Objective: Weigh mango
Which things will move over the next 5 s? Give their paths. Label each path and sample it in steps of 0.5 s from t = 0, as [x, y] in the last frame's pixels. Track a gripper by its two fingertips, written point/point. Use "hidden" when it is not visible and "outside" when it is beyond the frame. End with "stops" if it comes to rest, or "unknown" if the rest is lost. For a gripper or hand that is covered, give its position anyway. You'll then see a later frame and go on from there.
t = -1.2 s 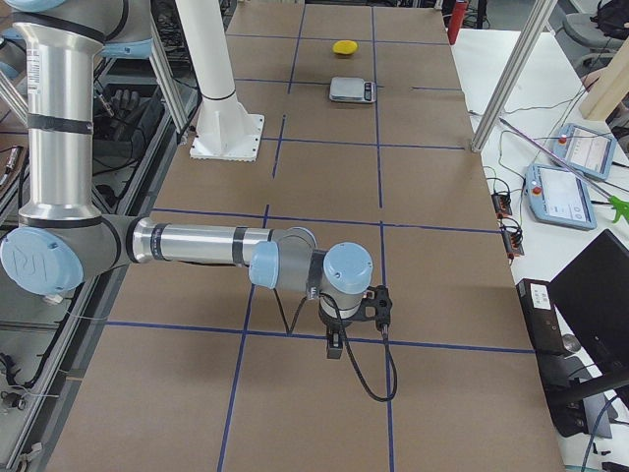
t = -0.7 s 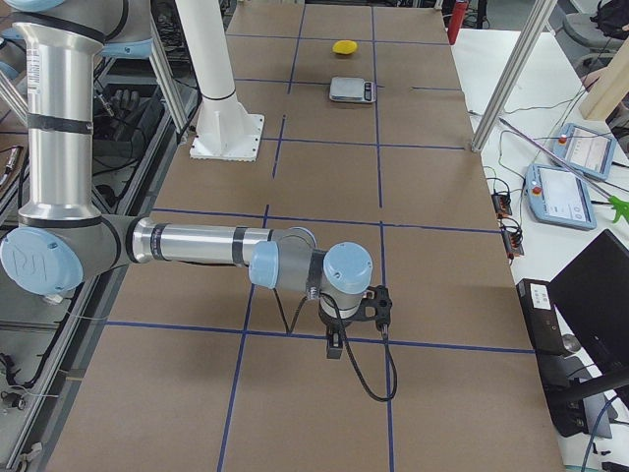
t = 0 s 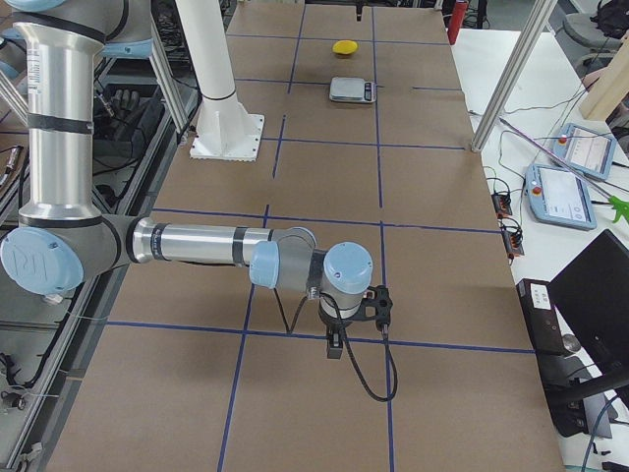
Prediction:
yellow mango: [345, 47] [345, 47] [347, 46] [350, 45] [354, 43] [347, 70] [343, 81] stops
right gripper: [359, 21]/[359, 13] [351, 39]/[351, 31] [349, 47]/[349, 39] [350, 48]/[350, 40] [352, 49]/[352, 42] [346, 77]/[347, 69] [342, 88]/[343, 80] [347, 85]/[347, 75] [357, 67]/[357, 56] [371, 29]/[371, 20] outside

